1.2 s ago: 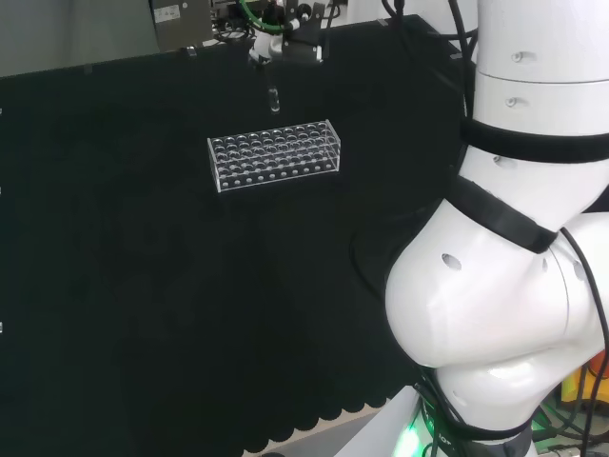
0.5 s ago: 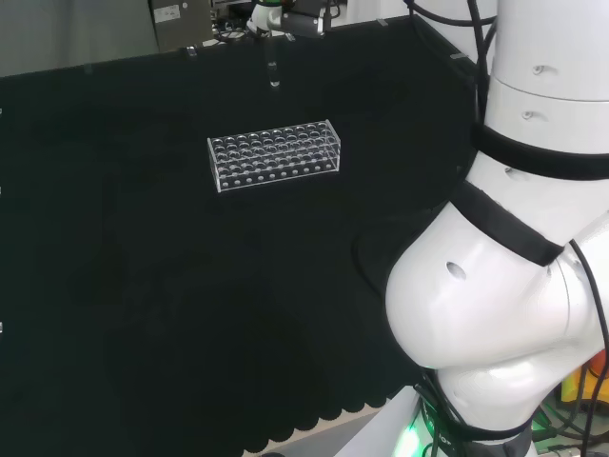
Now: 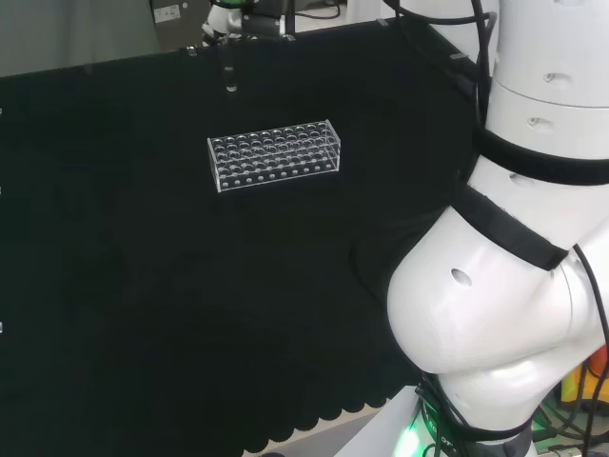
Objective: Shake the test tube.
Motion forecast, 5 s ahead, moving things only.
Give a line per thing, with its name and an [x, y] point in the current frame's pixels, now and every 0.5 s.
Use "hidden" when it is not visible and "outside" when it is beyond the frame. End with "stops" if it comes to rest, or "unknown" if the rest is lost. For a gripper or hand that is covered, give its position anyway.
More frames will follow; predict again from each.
clear glass test tube: [227, 65] [266, 60] [305, 54] [343, 46] [315, 53] [248, 59] [246, 57] [291, 54] [336, 50] [325, 54] [301, 60]
robot's hand: [213, 33] [210, 23] [287, 22] [345, 14] [312, 19] [236, 27] [191, 17] [231, 24] [315, 23] [354, 10] [314, 22]

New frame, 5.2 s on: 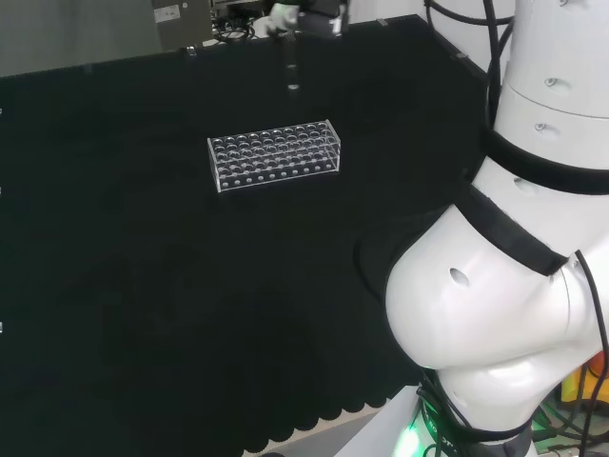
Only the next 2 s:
clear glass test tube: [291, 63] [269, 63] [247, 63] [300, 62] [352, 52]
robot's hand: [282, 29] [221, 23] [224, 25] [285, 33] [354, 19]

